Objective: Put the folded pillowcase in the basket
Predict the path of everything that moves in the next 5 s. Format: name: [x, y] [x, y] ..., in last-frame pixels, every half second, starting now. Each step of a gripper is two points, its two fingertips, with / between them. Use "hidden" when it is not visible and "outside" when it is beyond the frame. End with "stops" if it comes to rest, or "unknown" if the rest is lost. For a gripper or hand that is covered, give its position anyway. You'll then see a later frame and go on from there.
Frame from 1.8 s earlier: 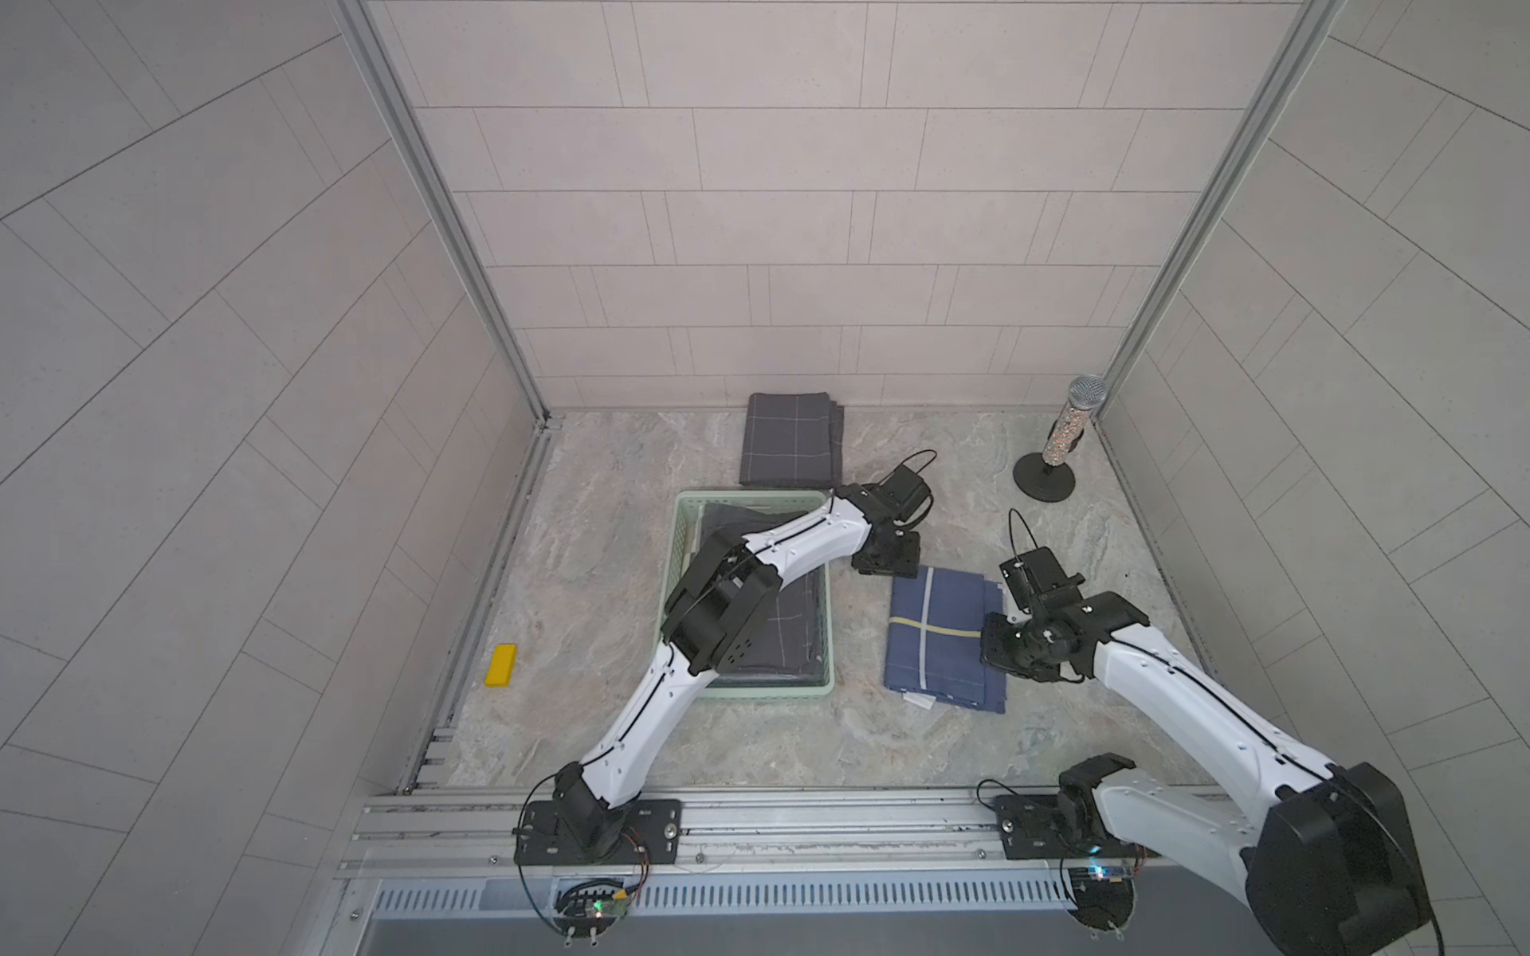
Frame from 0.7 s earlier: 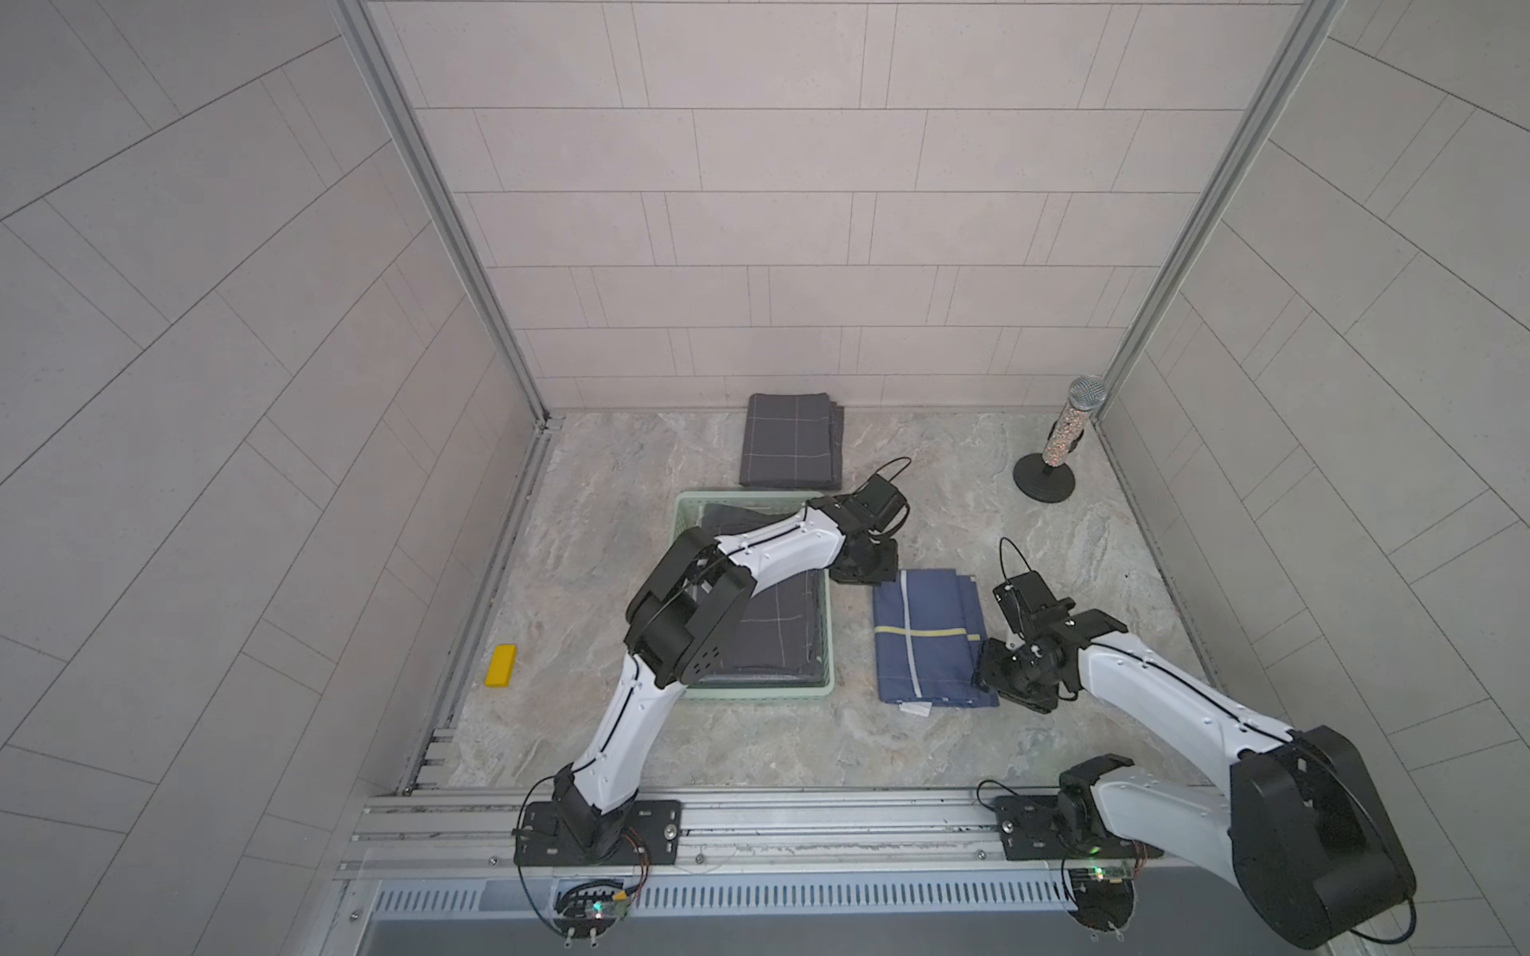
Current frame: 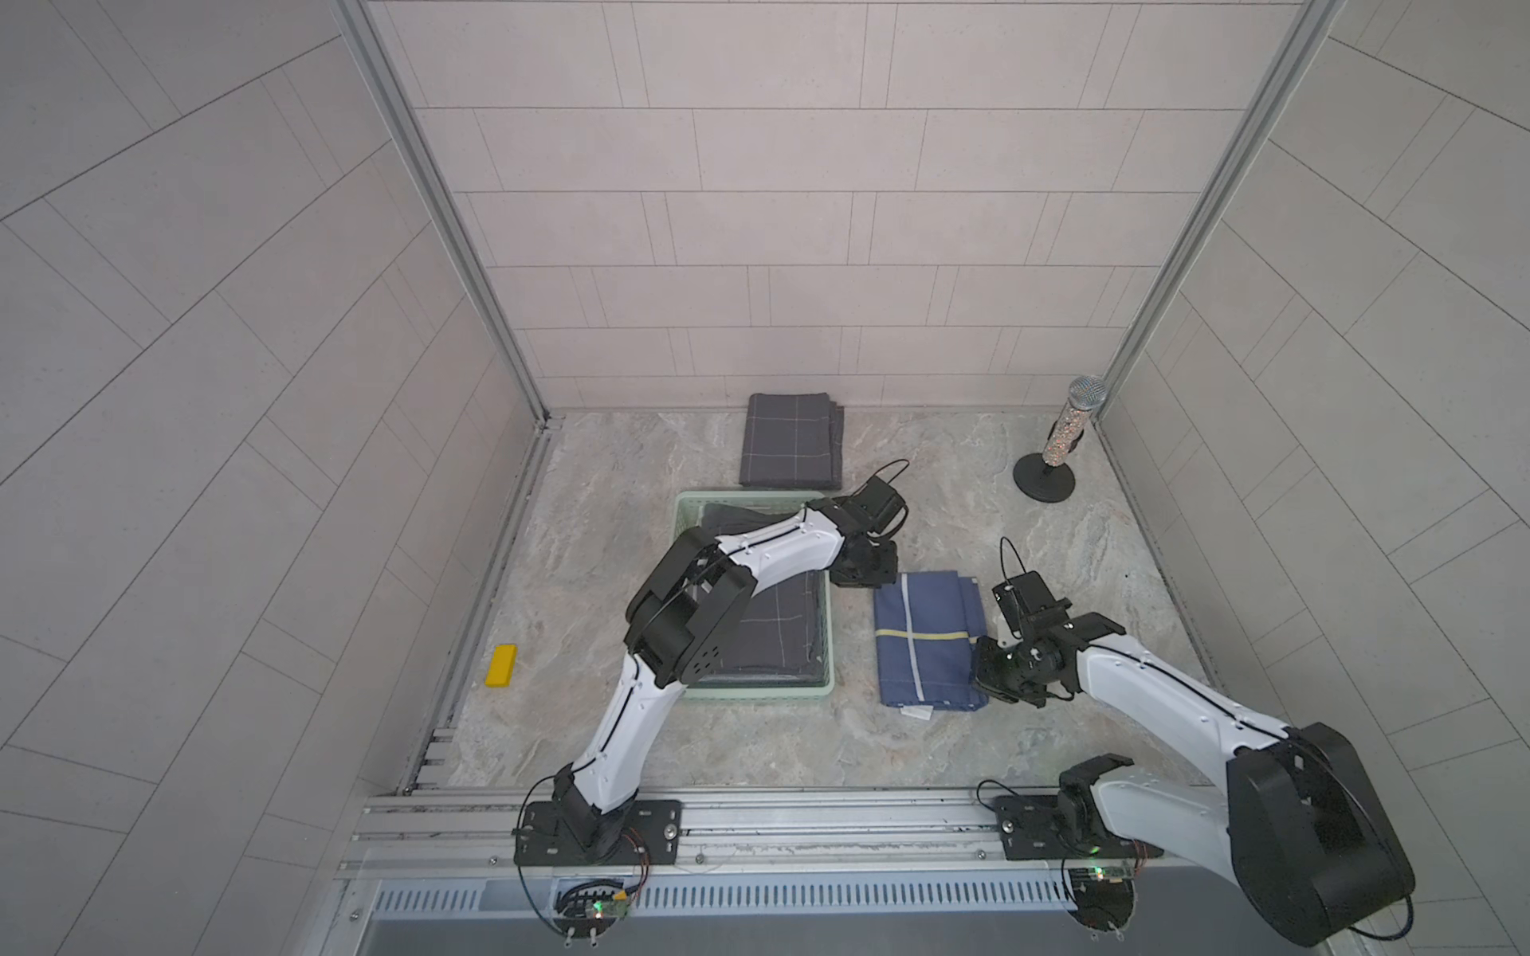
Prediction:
folded navy striped pillowcase: [930, 641] [937, 597] [818, 568] [767, 582] [745, 590] stops
folded grey checked pillowcase: [791, 440] [791, 440] [791, 440] [791, 440] [791, 440] [791, 440] [791, 440] [791, 440] [791, 440] [791, 440] [824, 459]
left gripper: [894, 576]/[889, 583] [901, 538]/[896, 547] [771, 499]/[766, 508] [731, 515]/[726, 524] [717, 513]/[711, 527] [714, 523]/[706, 540] [706, 552]/[696, 567] [697, 565]/[687, 581] [700, 579]/[692, 596] stops
right gripper: [975, 667]/[973, 676] [963, 624]/[961, 633] [862, 620]/[860, 632] [805, 624]/[802, 636] [783, 616]/[782, 634] [777, 613]/[779, 635] [766, 621]/[769, 644] [796, 526]/[796, 548] [828, 464]/[828, 481] [828, 462]/[828, 475] [856, 488]/[859, 498]

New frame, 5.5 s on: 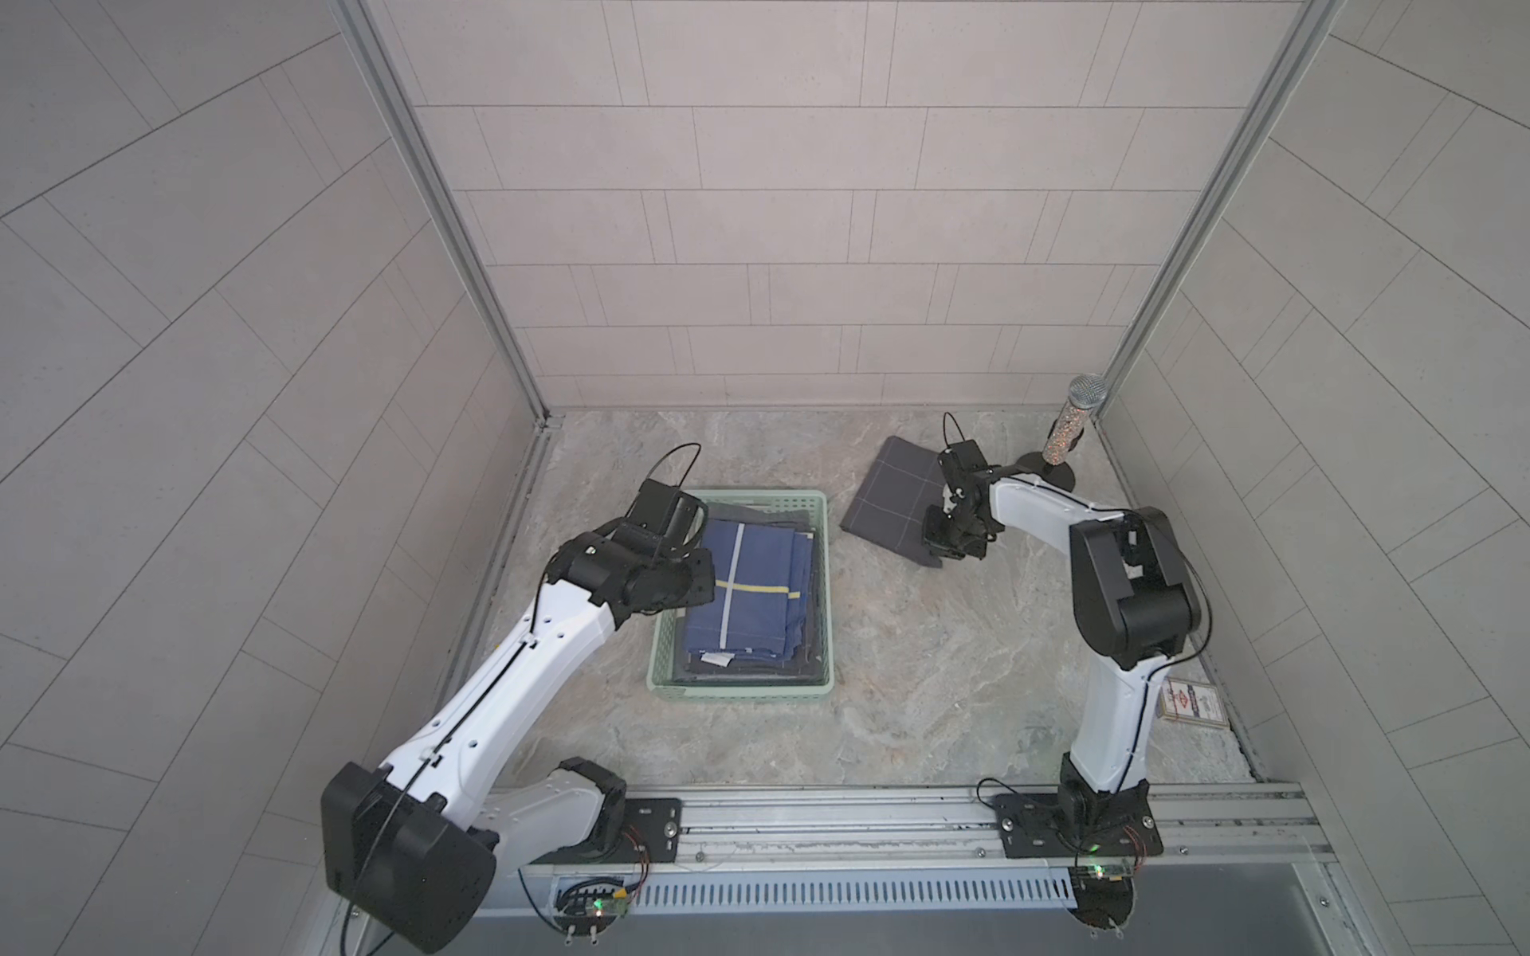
folded grey checked pillowcase: [906, 500] [926, 614] [932, 633] [932, 633] [932, 633] [932, 631] [937, 629] [913, 598] [834, 569] [757, 573] [741, 590]
left gripper: [715, 586]/[708, 602] [813, 597]/[804, 613] [903, 580]/[895, 596] [909, 561]/[901, 575] [906, 555]/[901, 565] [908, 559]/[901, 566] [911, 561]/[903, 569] [906, 530]/[899, 539] [818, 499]/[811, 508] [736, 494]/[729, 504] [726, 505]/[719, 515]
right gripper: [930, 528]/[932, 538] [973, 652]/[973, 663] [991, 640]/[987, 663] [983, 652]/[978, 675] [976, 666]/[971, 685] [969, 678]/[966, 693] [977, 681]/[977, 693] [955, 644]/[955, 656] [882, 622]/[883, 636] [798, 636]/[801, 650] [774, 653]/[779, 668]

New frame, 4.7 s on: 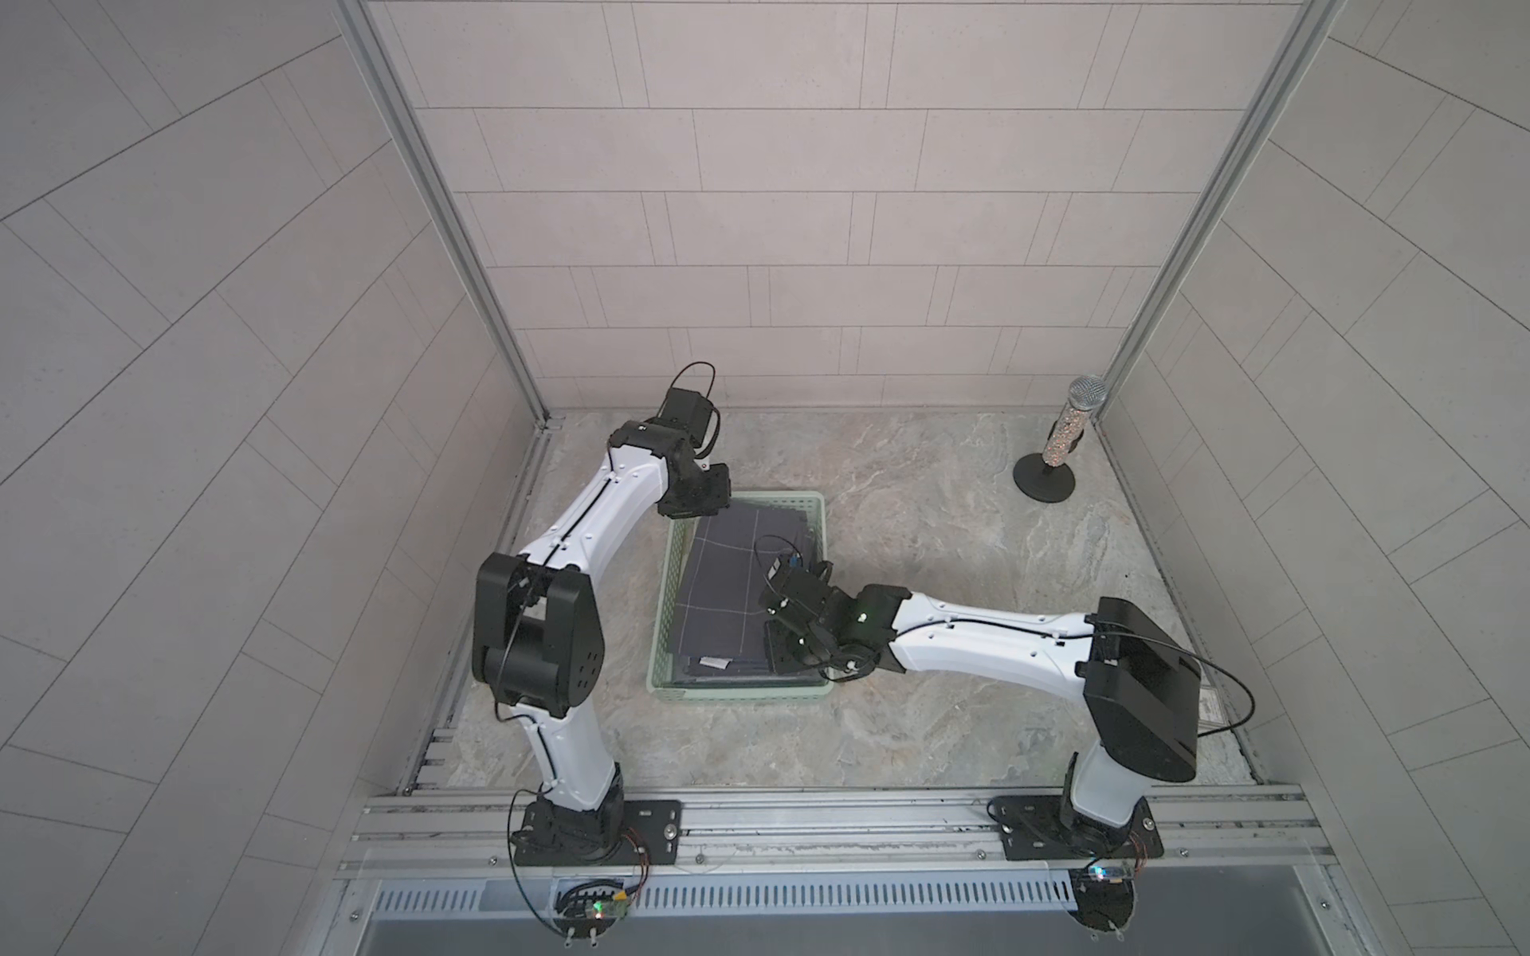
left gripper: [729, 502]/[722, 511] [723, 505]/[716, 515] [715, 500]/[708, 509] [731, 533]/[720, 552] [724, 471]/[736, 507] [621, 504]/[641, 543] [632, 546]/[648, 582] [654, 541]/[666, 576] stops
right gripper: [772, 650]/[777, 664] [778, 648]/[783, 665] [796, 617]/[803, 645] [820, 624]/[830, 660] [884, 583]/[899, 629] [971, 521]/[978, 566] [995, 551]/[995, 593] [997, 558]/[994, 597] [987, 536]/[983, 574] stops

